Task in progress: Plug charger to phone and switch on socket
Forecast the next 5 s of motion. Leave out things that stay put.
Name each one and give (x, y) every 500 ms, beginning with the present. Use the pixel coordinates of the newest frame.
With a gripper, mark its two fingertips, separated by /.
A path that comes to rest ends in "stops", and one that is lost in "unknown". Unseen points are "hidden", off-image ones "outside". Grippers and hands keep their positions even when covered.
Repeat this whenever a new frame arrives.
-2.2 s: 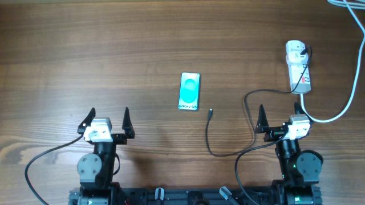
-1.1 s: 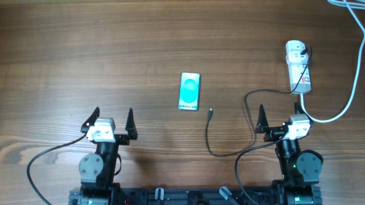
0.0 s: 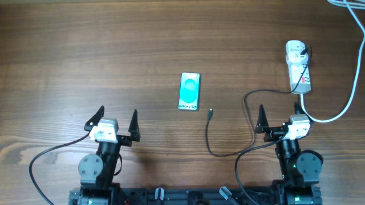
robot's left gripper: (105, 107)/(135, 111) (114, 101)/(147, 119) (104, 86)/(138, 97) (142, 68)/(164, 81) (143, 75)/(174, 79) (159, 72)/(190, 75) (168, 83)/(195, 84) (175, 86)/(200, 87) (177, 88)/(202, 91) (175, 90)/(200, 93) (179, 90)/(202, 93)

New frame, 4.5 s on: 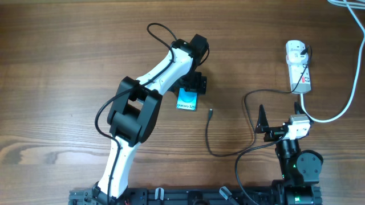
blue-screen smartphone: (188, 91) (188, 91) (188, 91) (188, 91) (192, 91) (201, 84) (204, 65) (200, 55) (197, 52) (190, 48) (180, 43)
robot's left gripper: (175, 90)/(200, 93) (179, 90)/(202, 93) (180, 90)/(201, 92) (180, 90)/(200, 92) (181, 90)/(199, 92) (197, 84)/(214, 82) (200, 68)/(210, 52) (196, 60)/(200, 38) (196, 60)/(199, 37) (189, 56)/(191, 33) (179, 51)/(180, 28)

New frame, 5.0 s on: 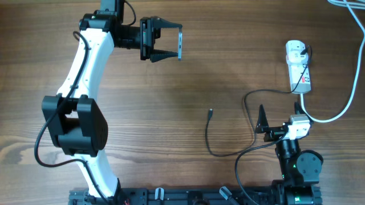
robot's left gripper: (179, 51)/(180, 28) (181, 53)/(182, 30) (181, 53)/(183, 30) (181, 53)/(183, 30) (181, 53)/(183, 30) (183, 54)/(184, 30) (183, 54)/(184, 30) (186, 56)/(188, 33) stops
robot's right gripper: (262, 106)/(294, 103) (262, 106)/(294, 103) (248, 111)/(273, 103) (257, 111)/(283, 93) (239, 87)/(260, 77) (268, 80)/(300, 88) (241, 84)/(271, 87) (187, 72)/(222, 66) (174, 52)/(203, 51) (180, 45)/(202, 46) (180, 45)/(197, 45)

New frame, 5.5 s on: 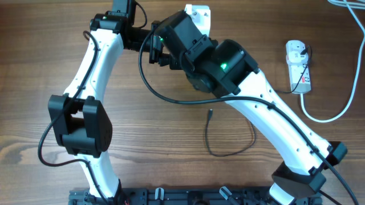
blue-screen smartphone: hidden hidden hidden (192, 48) (191, 47) (187, 48) (167, 56) (148, 64) (132, 70) stops
robot's left gripper: (188, 57)/(191, 34) (188, 57)/(191, 34) (188, 62)/(191, 27) (189, 56)/(191, 33) (189, 51)/(190, 38) (188, 44)/(188, 43) (185, 43)/(185, 43) (146, 58)/(146, 58) (129, 68)/(129, 67) stops
robot's right gripper: (182, 45)/(195, 45) (188, 43)/(190, 43) (192, 42)/(193, 42) (200, 41)/(201, 42) (198, 43)/(198, 44) (195, 44)/(195, 46) (201, 28)/(225, 56) (218, 72)/(251, 78) (211, 108)/(226, 110) (205, 116)/(217, 117) (206, 119)/(215, 121)

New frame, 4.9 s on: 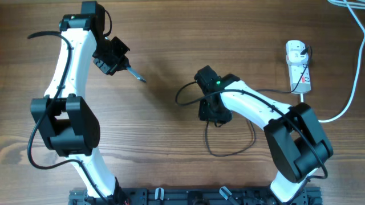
blue-screen smartphone: (132, 71) (132, 71) (132, 71) (132, 71) (143, 64) (158, 55) (185, 55) (190, 51) (186, 48) (188, 51) (190, 51)
black charger cable: (249, 113) (249, 113) (249, 113) (249, 113) (246, 110) (244, 107) (241, 105) (241, 104) stops
robot's left gripper: (128, 68)/(129, 67) (128, 68)/(129, 67) (128, 68)/(129, 67) (128, 68)/(129, 67) (130, 68)/(130, 67) (157, 55)/(158, 55) (194, 60)/(195, 60) (189, 48)/(189, 48) (185, 50)/(186, 50) (190, 53)/(190, 53) (191, 52)/(191, 52)
robot's right gripper: (206, 119)/(216, 121) (208, 120)/(214, 121) (209, 121)/(216, 122) (209, 119)/(213, 120) (209, 118)/(211, 118) (200, 108)/(200, 108) (194, 102)/(194, 102) (195, 100)/(195, 100) (194, 95)/(194, 95) stops

